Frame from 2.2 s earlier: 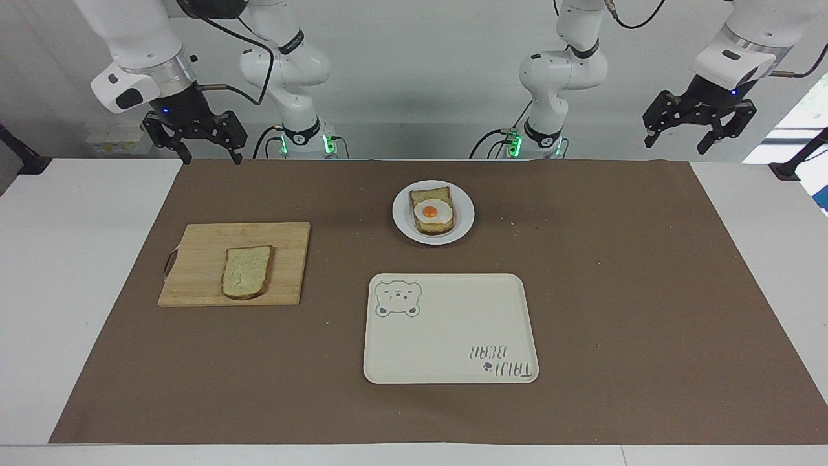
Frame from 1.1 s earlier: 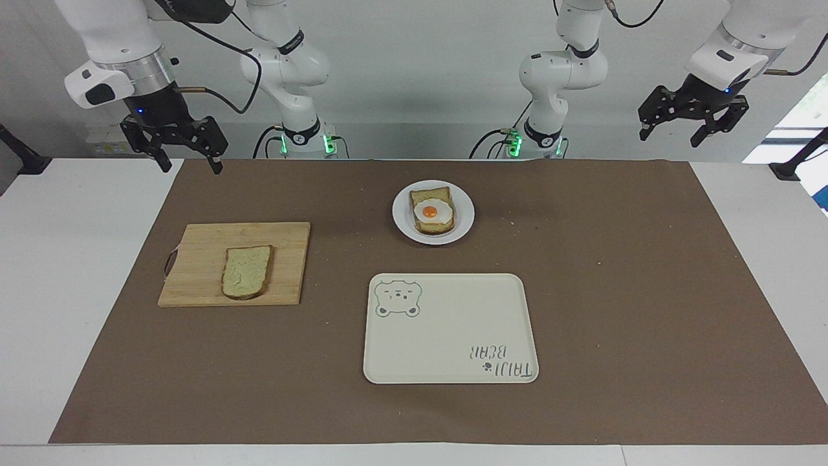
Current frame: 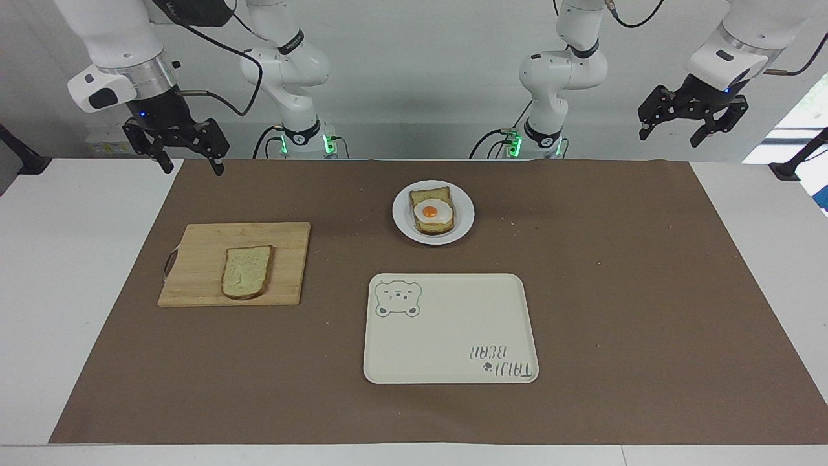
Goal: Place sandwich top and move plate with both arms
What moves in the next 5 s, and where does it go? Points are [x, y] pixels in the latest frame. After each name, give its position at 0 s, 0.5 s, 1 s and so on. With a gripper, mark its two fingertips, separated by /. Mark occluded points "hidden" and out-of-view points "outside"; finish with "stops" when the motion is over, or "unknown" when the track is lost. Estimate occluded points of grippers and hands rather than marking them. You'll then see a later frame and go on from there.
robot's right gripper: [171, 170]/[218, 172] [171, 170]/[218, 172] [171, 170]/[218, 172] [171, 170]/[218, 172] [169, 175]/[216, 177] [167, 178]/[213, 181] [168, 192]/[214, 193] [163, 193]/[210, 193] [176, 212]/[221, 212] [208, 253]/[248, 251] [217, 277]/[253, 275]

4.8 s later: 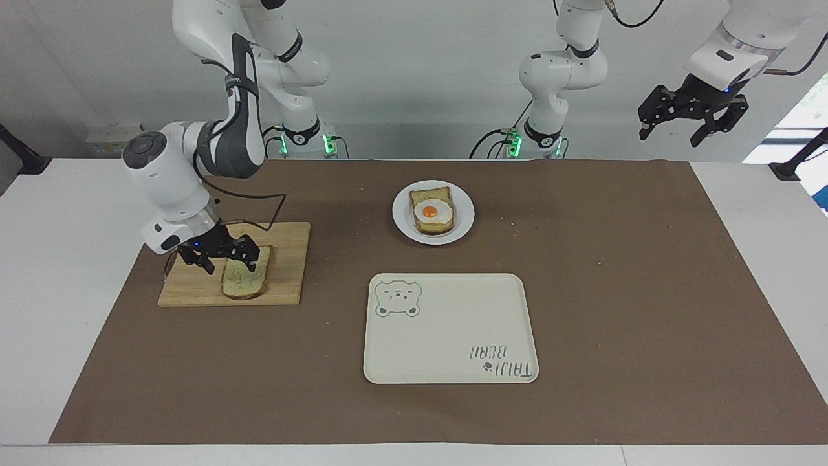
plain bread slice: [247, 272] [247, 272] [248, 272] [250, 273] [254, 274] [265, 266] [282, 250] [332, 235] [389, 218] [427, 208] [436, 204]
robot's right gripper: [213, 270]/[251, 268] [219, 286]/[254, 284] [219, 289]/[253, 287] [228, 290]/[244, 289] [232, 291]/[238, 290] [232, 282]/[238, 281] [249, 262]/[255, 261] [312, 249]/[318, 248] [373, 226]/[379, 225] [411, 217]/[417, 217] [421, 213]/[427, 212]

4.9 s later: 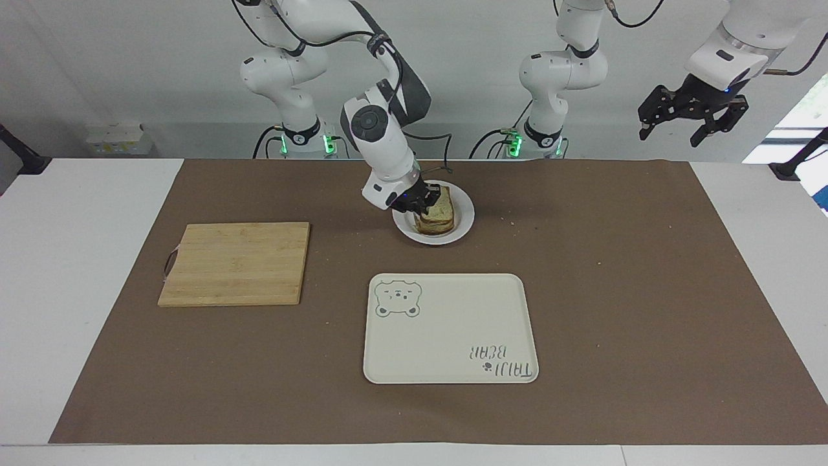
robot's left gripper: [645, 136]/[692, 142] [645, 136]/[692, 142] [645, 136]/[692, 142] [645, 136]/[692, 142] [644, 136]/[692, 141] [642, 132]/[689, 138] [642, 131]/[688, 137] [635, 132]/[681, 140] [619, 161]/[651, 173] [572, 188]/[598, 200] [538, 211]/[560, 221]
robot's right gripper: [420, 214]/[425, 213] [426, 214]/[432, 213] [422, 217]/[429, 215] [401, 226]/[432, 218] [341, 256]/[377, 252] [280, 259]/[320, 260] [230, 233]/[273, 238] [195, 197]/[240, 202] [163, 167]/[210, 173] [175, 163]/[222, 166] [192, 167]/[240, 167]

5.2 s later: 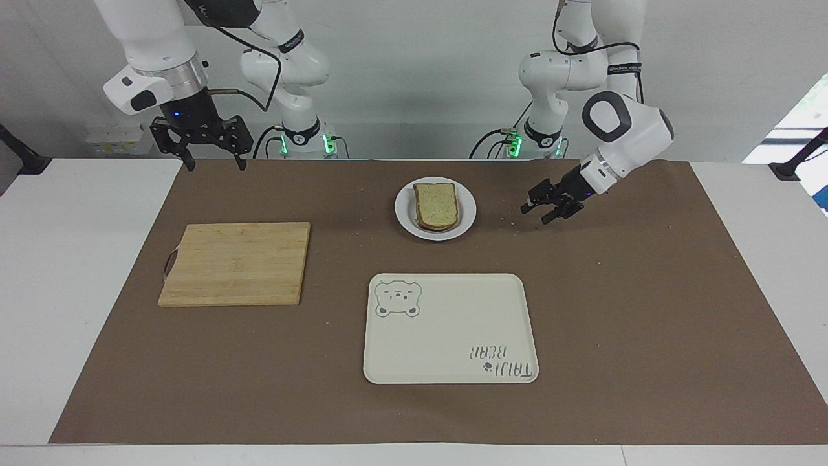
plain bread slice: [437, 205] [437, 205] [437, 205] [437, 205] [438, 205] [437, 205] [438, 206] [446, 212] [463, 239] [482, 267] [482, 303]
white round plate: [435, 208] [435, 208] [435, 208] [435, 208] [436, 208] [434, 208] [436, 209] [444, 214] [463, 241] [482, 270] [481, 307]
bread slice with fried egg: [436, 208] [436, 208] [436, 208] [436, 208] [437, 209] [436, 209] [437, 210] [444, 214] [463, 241] [482, 269] [481, 306]
robot's left gripper: [523, 212]/[543, 222] [489, 214]/[506, 223] [473, 213]/[488, 221] [464, 211]/[476, 217] [467, 212]/[470, 214] [467, 212]/[469, 214] [464, 208]/[467, 210] [479, 213]/[480, 214] [501, 238]/[502, 239] [523, 265]/[524, 266] [525, 300]/[526, 301]

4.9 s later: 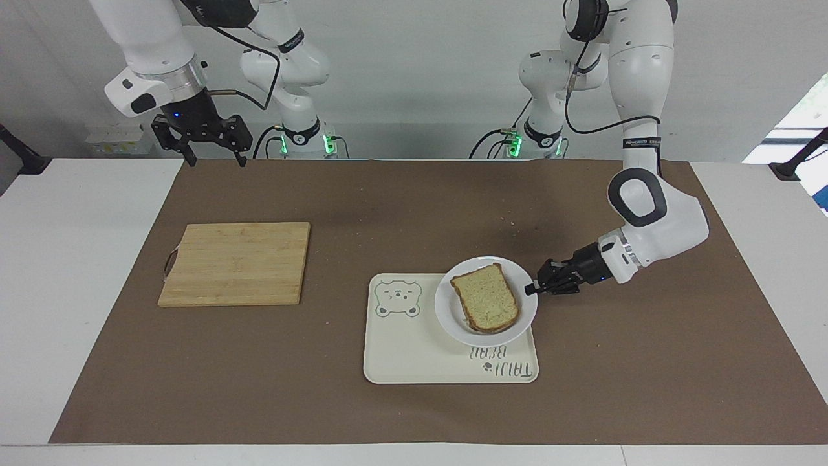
plain bread slice: [486, 298] [471, 320] [455, 313] stops
white round plate: [485, 302] [471, 323] [455, 317] [448, 309] stops
bread slice with fried egg: [485, 300] [470, 322] [454, 316] [448, 309] stops
robot's left gripper: [527, 292]/[528, 293] [512, 315]/[514, 315] [496, 310]/[497, 311] [488, 305]/[491, 307] [507, 298]/[528, 309] [551, 273]/[585, 289] [609, 217]/[651, 228] [657, 165]/[704, 173] [682, 145]/[735, 149] [663, 138]/[712, 143] [670, 141]/[719, 143]

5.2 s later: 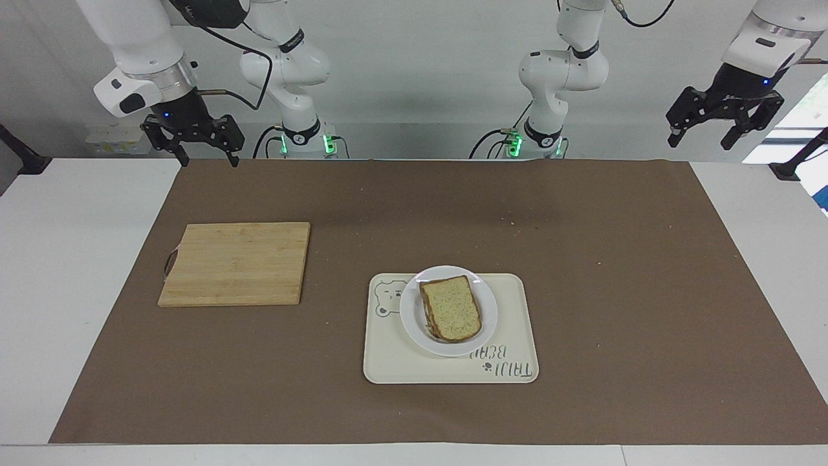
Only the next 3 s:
robot's left gripper: [675, 143]/[724, 145] [674, 138]/[724, 139] [667, 130]/[715, 131] [656, 130]/[703, 134] [655, 138]/[701, 141] [650, 148]/[696, 151] [642, 154]/[686, 157]

